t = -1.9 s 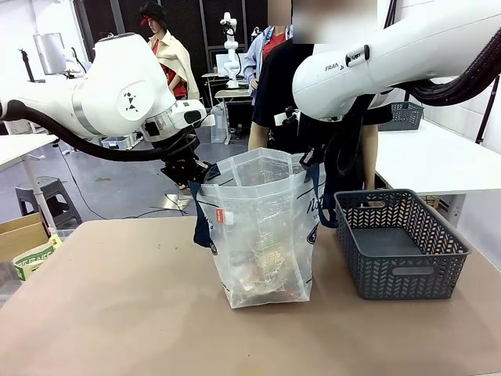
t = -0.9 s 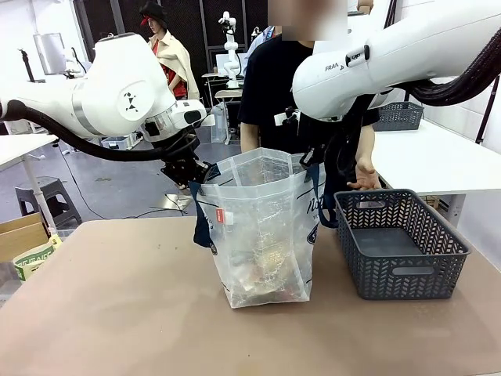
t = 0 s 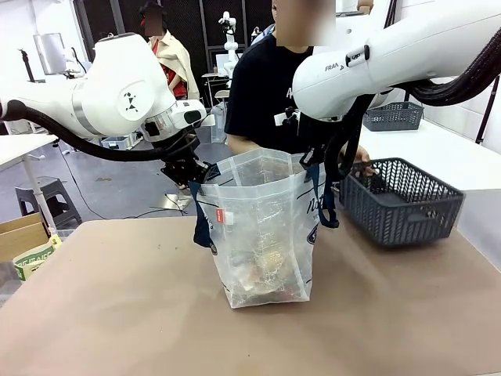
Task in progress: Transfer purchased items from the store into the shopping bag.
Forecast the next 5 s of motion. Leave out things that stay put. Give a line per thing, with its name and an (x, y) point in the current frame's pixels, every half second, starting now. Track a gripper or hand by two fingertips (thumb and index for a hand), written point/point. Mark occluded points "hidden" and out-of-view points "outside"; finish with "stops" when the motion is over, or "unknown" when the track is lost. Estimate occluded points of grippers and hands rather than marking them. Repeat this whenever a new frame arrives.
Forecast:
dark gray plastic basket: (400, 201) (413, 161) (427, 152) (438, 150) (449, 149) stops
hand on the left: (326, 181)/(337, 192) (378, 160)/(374, 169) (416, 144)/(421, 150) (415, 141)/(418, 148) (413, 139)/(416, 146) (373, 177)/(371, 185) (343, 203)/(339, 210) (334, 208)/(329, 216) stops
hand on the right: (359, 164)/(370, 173) (362, 140)/(373, 143) (377, 132)/(391, 134) (379, 136)/(388, 133) (380, 140)/(386, 132) outside outside outside outside (368, 118)/(380, 121) (375, 117)/(384, 118)
robot's left gripper: (201, 198)/(201, 198) (201, 198)/(201, 198) (208, 194)/(207, 194) (217, 187)/(217, 187) (220, 188)/(220, 188) (228, 188)/(228, 188) (230, 189)/(229, 189) (239, 189)/(239, 189) (245, 188)/(244, 188) (247, 184)/(247, 184) (242, 184)/(241, 184)
robot's right gripper: (315, 184)/(315, 184) (315, 184)/(315, 184) (312, 183)/(311, 184) (303, 183)/(302, 183) (302, 183)/(301, 183) (291, 183)/(290, 183) (290, 181)/(289, 181) (281, 180)/(280, 180) (272, 176)/(272, 176) (266, 174)/(266, 174) (262, 173)/(261, 173)

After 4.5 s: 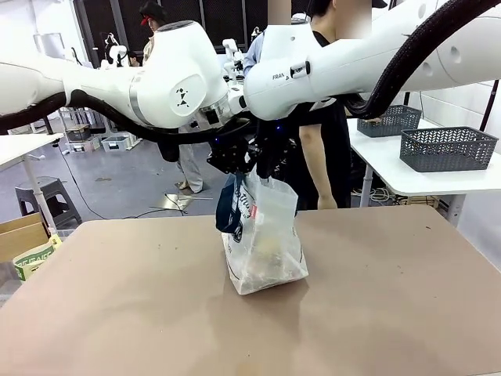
dark gray plastic basket: (389, 121) (399, 125) (408, 129) (414, 132) stops
hand on the left: (337, 208)/(332, 216) (334, 207)/(329, 215) (331, 207)/(326, 214) (330, 206)/(325, 213) (330, 206)/(325, 213) (330, 206)/(325, 213) (324, 207)/(319, 212) (315, 208)/(309, 211) (329, 208)/(323, 215) (336, 209)/(330, 217) (334, 210)/(329, 217)
hand on the right: (368, 118)/(380, 121) (375, 117)/(384, 118) (382, 116)/(387, 115) (386, 116)/(390, 114) outside outside outside outside outside outside outside
robot's left gripper: (247, 184)/(247, 184) (242, 184)/(241, 184) (246, 180)/(243, 180) (262, 167)/(245, 171) (266, 164)/(238, 174) (277, 171)/(249, 180) (267, 183)/(240, 185) (259, 188)/(246, 188) (252, 188)/(251, 188) stops

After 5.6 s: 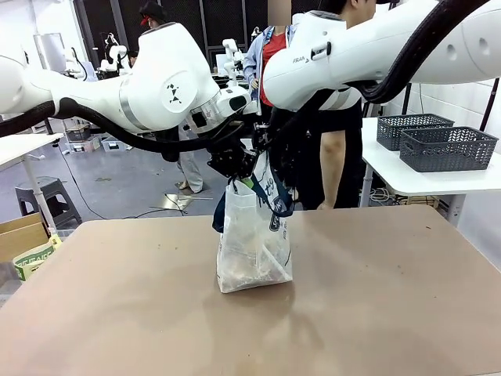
translucent shopping bag with blue handles: (254, 222) (254, 220) (254, 220) (254, 220) (254, 220) (251, 219) (217, 210) (166, 195) (110, 193) (79, 193) (85, 201)
hand on the left: (333, 210)/(326, 218) (341, 211)/(335, 219) (352, 212)/(345, 221) (355, 212)/(349, 221) (359, 212)/(354, 222) (362, 212)/(356, 222) (363, 212)/(357, 222) (363, 212)/(358, 222) (365, 212)/(359, 222) stops
robot's left gripper: (250, 189)/(250, 189) (250, 189)/(250, 189) (250, 189)/(249, 189) (250, 189)/(249, 189) (250, 189)/(249, 189) (249, 188)/(249, 188) (210, 174)/(209, 174) (161, 152)/(161, 152) (101, 150)/(101, 150) (71, 154)/(70, 154) (77, 161)/(76, 161)
robot's right gripper: (284, 163)/(260, 160) (303, 153)/(270, 149) (320, 150)/(288, 151) (335, 153)/(316, 163) (337, 150)/(324, 164) stops

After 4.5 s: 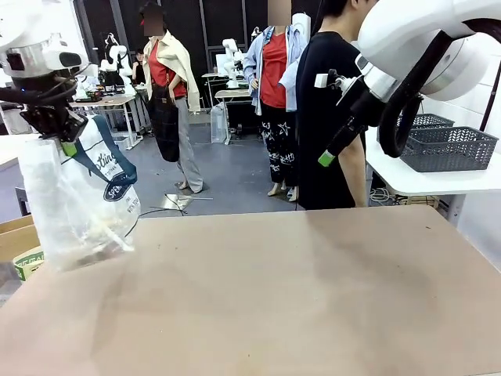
translucent shopping bag with blue handles: (79, 193) (85, 201) (81, 208) (63, 213) (64, 224) (65, 228) stops
robot's left gripper: (71, 154)/(70, 154) (77, 161)/(76, 161) (74, 169)/(73, 169) (56, 176)/(55, 175) (55, 189)/(55, 188) (56, 193)/(56, 193) (57, 194)/(56, 194) (64, 194)/(49, 189) (68, 191)/(40, 181) (68, 189)/(38, 178) (71, 184)/(42, 172)

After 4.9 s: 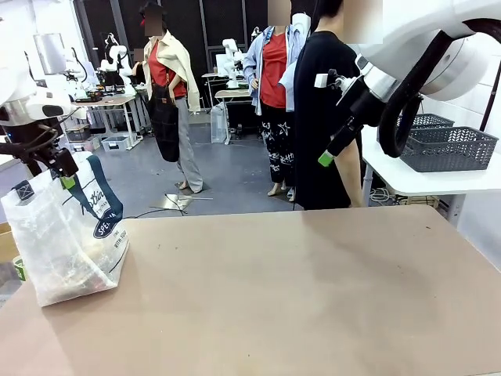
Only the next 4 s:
hand on the left: (363, 212)/(358, 222) (363, 212)/(358, 222) (363, 212)/(357, 221) (361, 210)/(355, 220) (357, 209)/(351, 218) (352, 207)/(347, 216) stops
robot's left gripper: (69, 186)/(40, 174) (98, 162)/(75, 151) (144, 162)/(139, 152) (169, 149)/(168, 136) stops

